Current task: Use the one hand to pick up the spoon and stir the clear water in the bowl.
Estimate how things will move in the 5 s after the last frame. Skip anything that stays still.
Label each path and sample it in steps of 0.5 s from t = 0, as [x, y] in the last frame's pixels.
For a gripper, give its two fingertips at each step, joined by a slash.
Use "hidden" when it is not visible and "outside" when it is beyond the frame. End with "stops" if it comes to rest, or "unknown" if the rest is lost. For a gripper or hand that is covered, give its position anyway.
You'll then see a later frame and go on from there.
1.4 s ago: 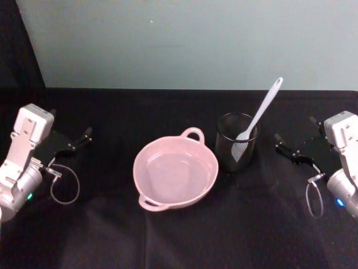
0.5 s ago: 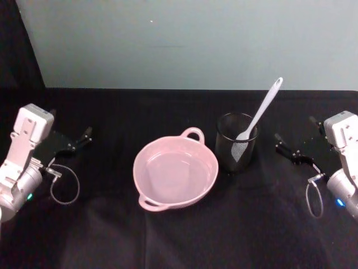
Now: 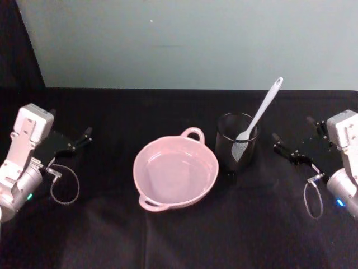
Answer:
white spatula spoon: [256, 120] [256, 120] [256, 120] [256, 120] [256, 120] [256, 120] [256, 120] [256, 120] [255, 120] [254, 121] [256, 112]
robot's right gripper: [274, 138]/[307, 121] [281, 121]/[314, 111] [287, 98]/[306, 105] [272, 99]/[292, 106] [262, 93]/[283, 101] [256, 93]/[279, 99] [253, 93]/[277, 98] [253, 93]/[276, 97] [259, 94]/[271, 96] [264, 95]/[268, 96] [264, 86]/[267, 86]

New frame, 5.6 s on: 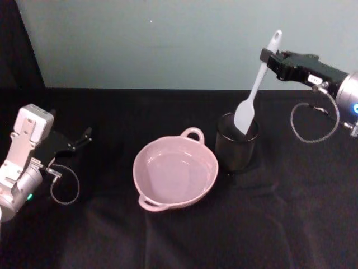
white spatula spoon: [258, 82] [226, 81] [198, 102] [175, 126] [175, 129] [175, 129] [172, 126] [166, 127] [162, 131] [164, 131] [174, 131]
robot's right gripper: [262, 54]/[266, 53] [224, 51]/[228, 49] [203, 76]/[205, 74] [171, 102]/[174, 100] [171, 107]/[174, 105] [170, 107]/[173, 104] [164, 105]/[167, 102] [156, 109]/[159, 105] [155, 112]/[158, 108] [157, 111]/[160, 108] [168, 113]/[171, 109]

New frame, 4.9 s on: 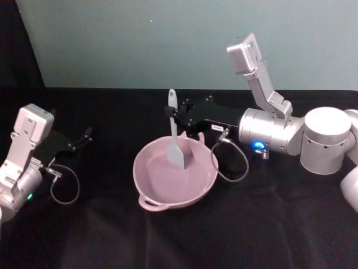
white spatula spoon: [175, 129] [169, 139] [162, 134] [165, 131] [177, 132] [179, 131] [181, 130] [176, 134] [164, 138] [168, 133] [173, 138]
robot's right gripper: [167, 111]/[170, 108] [162, 121]/[165, 117] [144, 121]/[147, 117] [156, 110]/[159, 107] [165, 121]/[168, 117] [144, 120]/[147, 116] [164, 103]/[168, 100] [174, 117]/[177, 113] [150, 121]/[153, 117] [161, 113]/[165, 110] [168, 121]/[171, 117]

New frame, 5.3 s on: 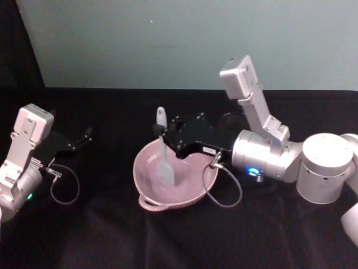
white spatula spoon: [164, 146] [151, 141] [166, 135] [173, 133] [177, 114] [188, 109] [197, 109] [211, 107] [234, 94] [258, 86] [262, 88]
robot's right gripper: [155, 129]/[158, 125] [143, 124]/[146, 120] [163, 115]/[166, 112] [167, 126]/[170, 122] [175, 98]/[179, 94] [187, 84]/[191, 80] [201, 89]/[205, 87] [215, 85]/[219, 83] [244, 68]/[248, 67] [271, 61]/[275, 60] [270, 64]/[274, 62]

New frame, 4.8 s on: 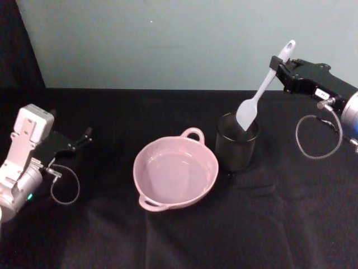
white spatula spoon: [265, 86] [258, 91] [250, 103] [250, 113] [250, 121] [251, 125] [253, 126] [253, 128] [253, 128] [255, 128] [257, 127]
robot's right gripper: [273, 62]/[277, 61] [264, 68]/[268, 67] [255, 82]/[259, 80] [254, 94]/[258, 93] [257, 100]/[261, 99] [258, 104]/[262, 103] [262, 106]/[266, 105] [264, 106]/[268, 106] [263, 107]/[267, 107] [258, 106]/[270, 106] [251, 106]/[277, 106]

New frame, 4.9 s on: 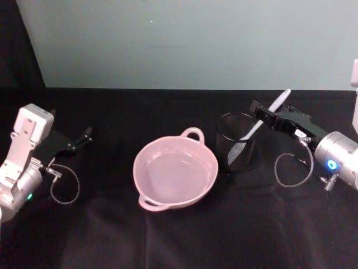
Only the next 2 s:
robot's right gripper: [252, 106]/[275, 106] [251, 110]/[279, 109] [258, 119]/[287, 116] [283, 126]/[318, 120] [294, 146]/[330, 137]

